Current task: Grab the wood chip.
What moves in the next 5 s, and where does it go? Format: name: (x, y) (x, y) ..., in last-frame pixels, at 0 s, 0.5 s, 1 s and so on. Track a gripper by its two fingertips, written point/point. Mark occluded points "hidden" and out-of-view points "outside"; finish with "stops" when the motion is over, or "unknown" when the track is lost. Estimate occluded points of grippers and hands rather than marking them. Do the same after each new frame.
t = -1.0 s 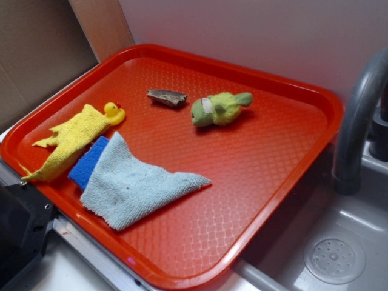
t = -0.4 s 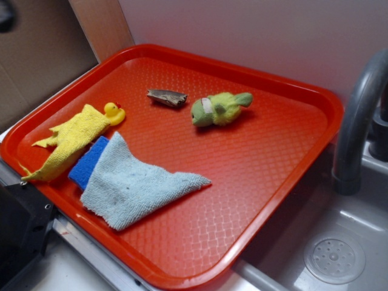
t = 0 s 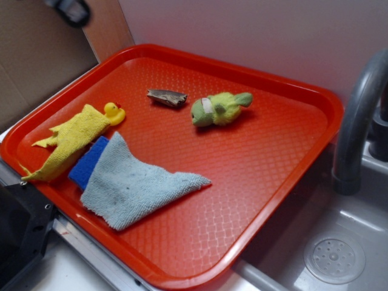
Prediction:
brown wood chip: (167, 98) (167, 98) (167, 98) (167, 98) (167, 98) (167, 98) (167, 98) (168, 99) (174, 95) (175, 94) (139, 55)
robot's right gripper: outside/(98, 11) outside/(93, 11) outside/(88, 4) (126, 11)/(137, 34) (180, 49)/(174, 78) (171, 73)/(158, 101) (175, 77)/(162, 106) (195, 87)/(182, 115) (197, 92)/(189, 110) (198, 92)/(191, 109) (164, 74)/(162, 89)

